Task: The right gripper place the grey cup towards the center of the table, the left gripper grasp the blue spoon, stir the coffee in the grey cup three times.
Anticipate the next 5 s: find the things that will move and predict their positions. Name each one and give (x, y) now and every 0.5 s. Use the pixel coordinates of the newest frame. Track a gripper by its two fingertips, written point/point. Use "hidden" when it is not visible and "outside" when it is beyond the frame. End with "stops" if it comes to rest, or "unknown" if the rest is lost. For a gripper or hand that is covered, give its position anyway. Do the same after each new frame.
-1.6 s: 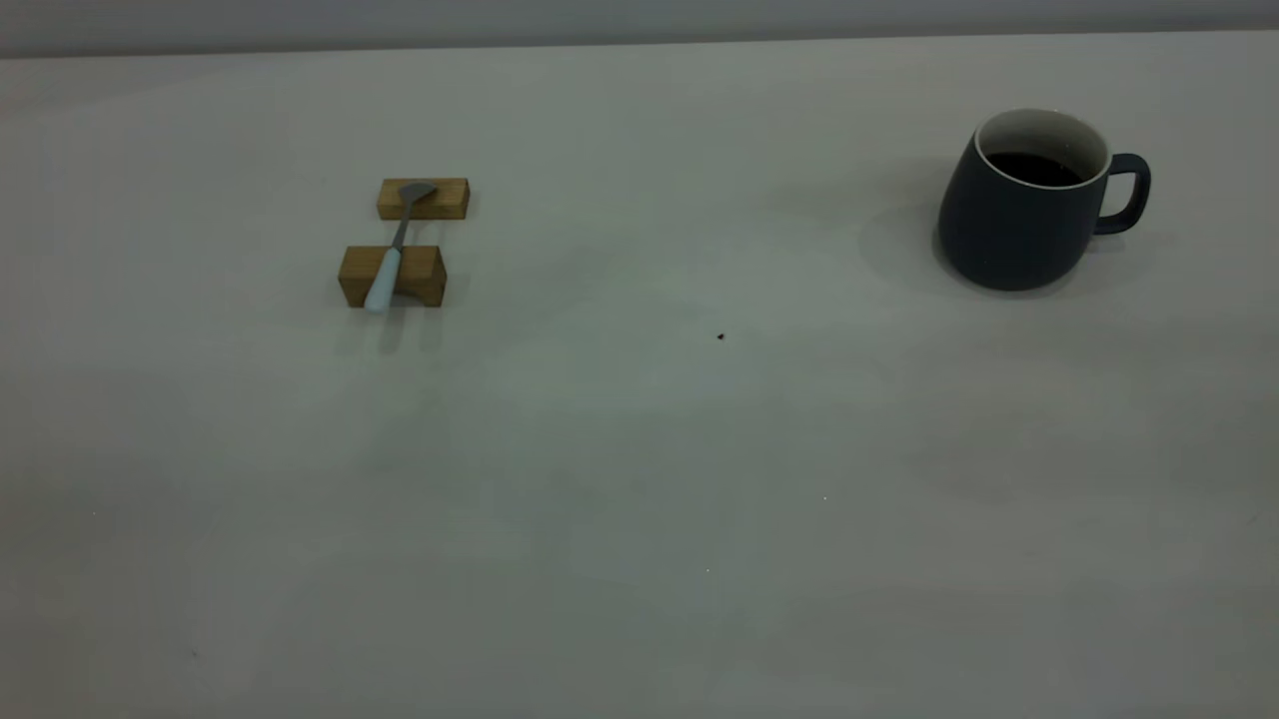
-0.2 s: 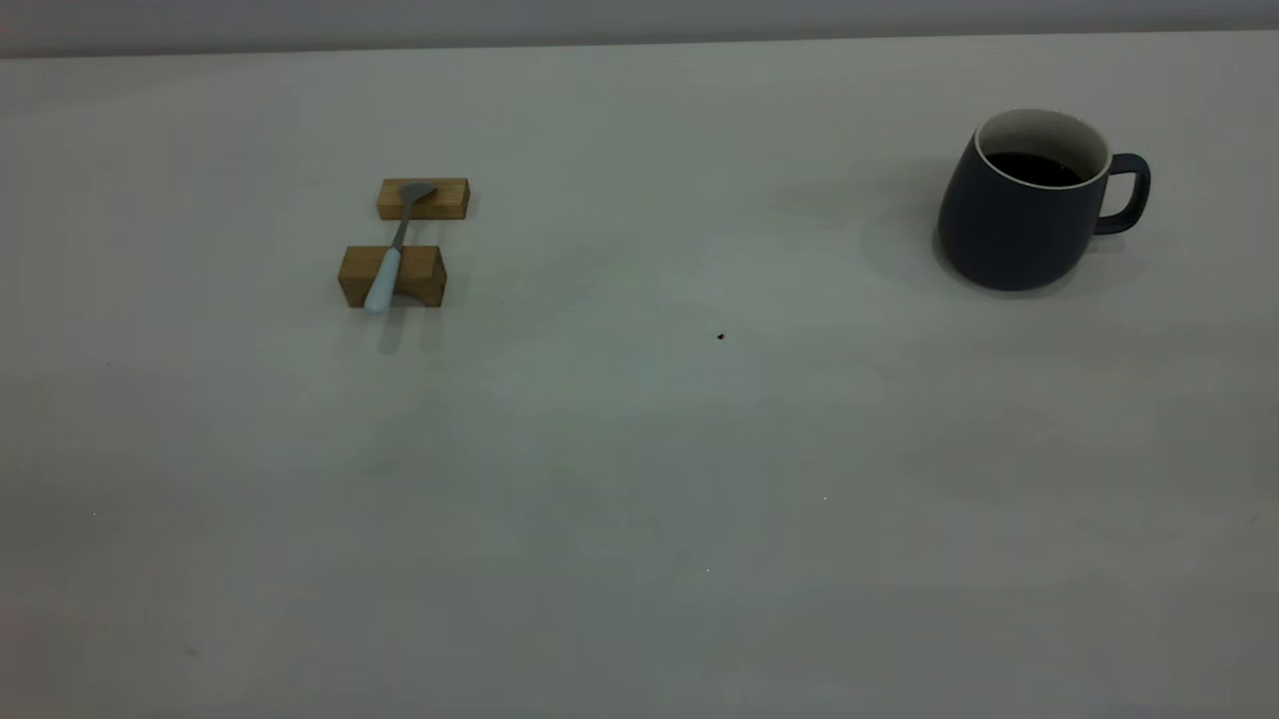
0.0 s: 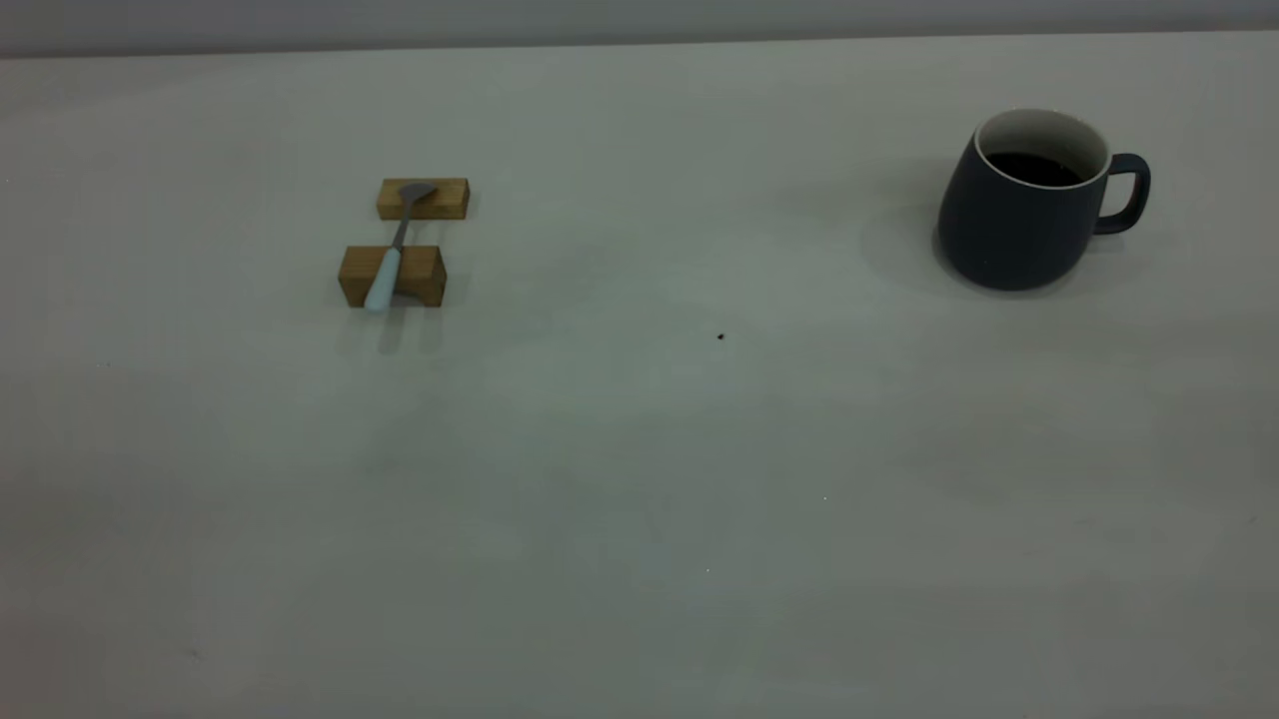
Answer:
dark grey cup of coffee: (1033, 200) (1033, 200) (1033, 200) (1033, 200) (1033, 200) (995, 201) (949, 203) (867, 215) (780, 229) (695, 242) (695, 242)
robot's right gripper: outside outside outside (1203, 207)/(1237, 137) (1156, 205)/(1171, 137) (1127, 226)/(1129, 163) (1032, 240)/(1032, 178) (842, 253)/(852, 189) (756, 257)/(770, 194) outside outside

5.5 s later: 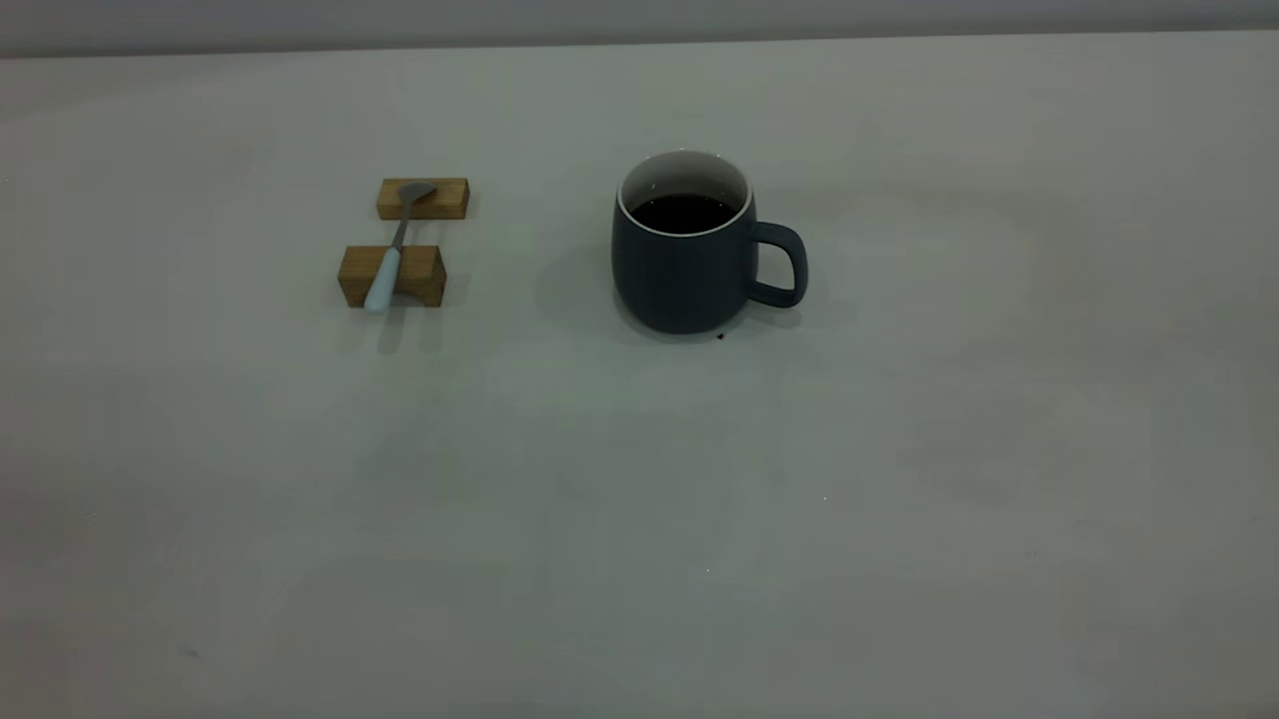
blue-handled spoon: (398, 248) (398, 248) (398, 248) (398, 248) (398, 248) (398, 248) (398, 248) (398, 248) (398, 248) (398, 248) (380, 154)
robot's left gripper: outside outside outside outside outside outside outside (237, 186)/(341, 187) (313, 282)/(406, 279) (363, 310)/(422, 306) (371, 220)/(396, 214)

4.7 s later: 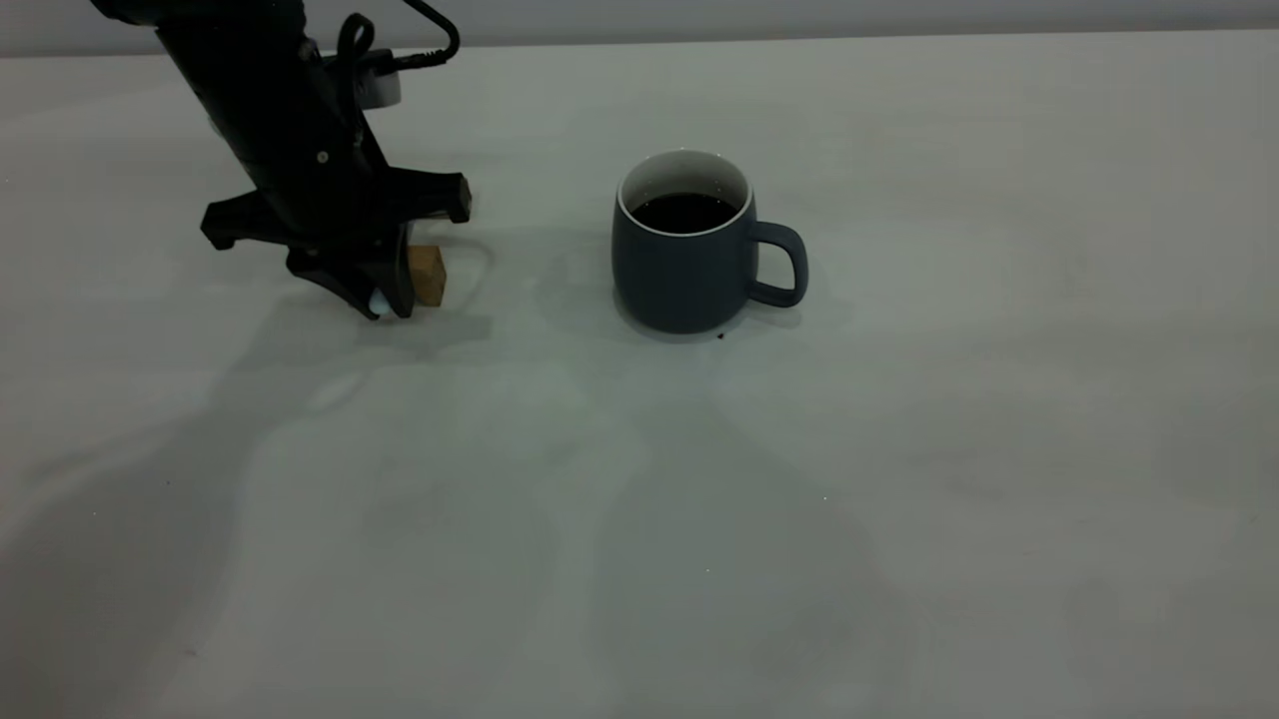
blue-handled spoon: (398, 248) (371, 102) (580, 28) (695, 80) (685, 112) (690, 139) (705, 160) (680, 170) (674, 166) stops
robot's left gripper: (381, 308)/(405, 306) (384, 152)/(409, 138) outside outside (717, 64)/(708, 53) (736, 67)/(732, 48) (757, 94)/(753, 79) (716, 87)/(710, 71) (752, 59)/(749, 41) (734, 102)/(728, 91) (729, 79)/(725, 60)

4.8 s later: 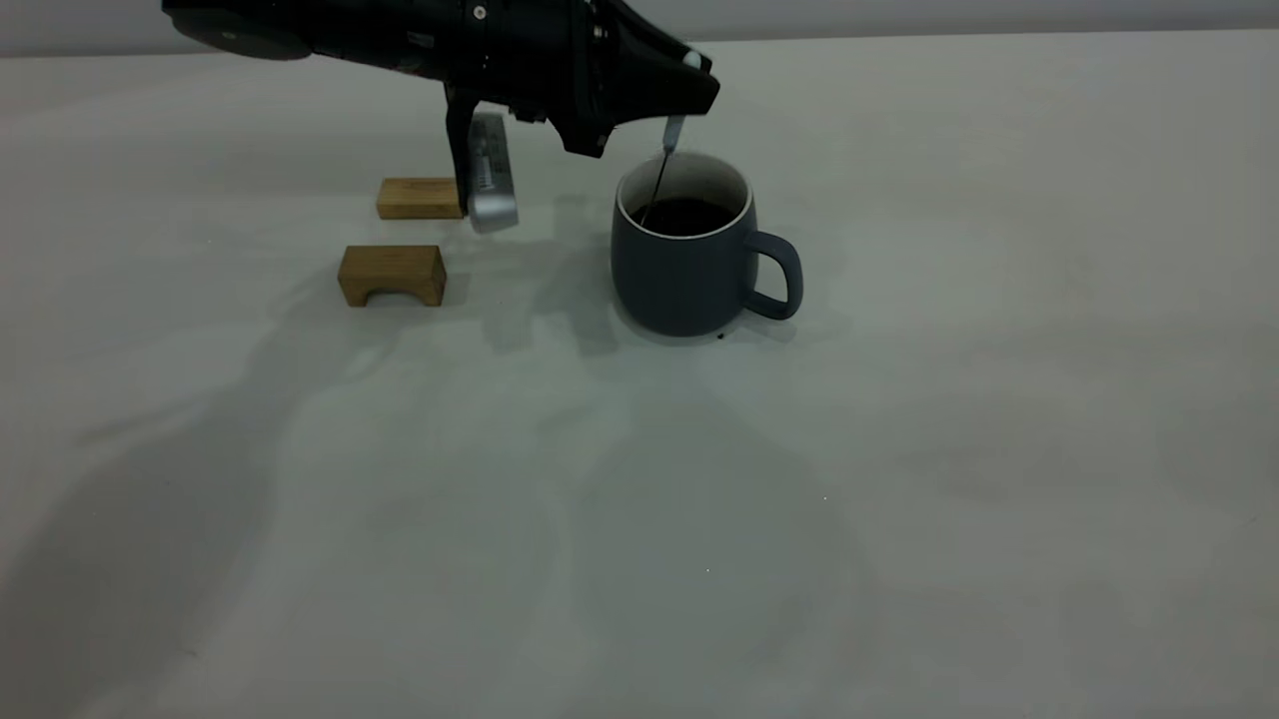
blue-handled spoon: (665, 160) (683, 164) (701, 168) (702, 179) (731, 196) stops
robot's left gripper: (715, 97)/(710, 81) (762, 66)/(758, 50) (749, 97)/(743, 88) (736, 116)/(729, 93) (748, 96)/(748, 50) outside outside outside outside outside outside

